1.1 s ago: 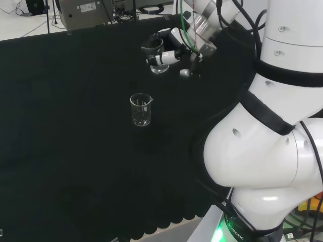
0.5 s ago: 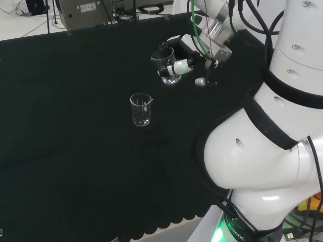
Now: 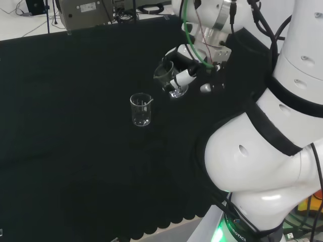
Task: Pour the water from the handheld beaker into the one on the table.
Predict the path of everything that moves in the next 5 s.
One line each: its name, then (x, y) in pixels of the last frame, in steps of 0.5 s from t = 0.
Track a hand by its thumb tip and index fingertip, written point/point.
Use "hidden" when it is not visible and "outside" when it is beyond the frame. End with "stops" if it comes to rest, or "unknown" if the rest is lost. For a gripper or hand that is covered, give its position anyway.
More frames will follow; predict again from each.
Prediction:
clear glass beaker: (172, 80) (166, 87) (161, 88) (158, 85) (151, 75) (148, 72) (156, 85) (159, 92) (157, 90) (157, 89) (157, 87)
black and white robot hand: (166, 89)/(163, 62) (161, 97)/(154, 72) (158, 99)/(148, 74) (155, 97)/(145, 71) (147, 88)/(138, 61) (144, 84)/(134, 58) (152, 96)/(142, 72) (156, 103)/(145, 79) (154, 102)/(143, 79) (155, 101)/(143, 78) (155, 99)/(142, 77)

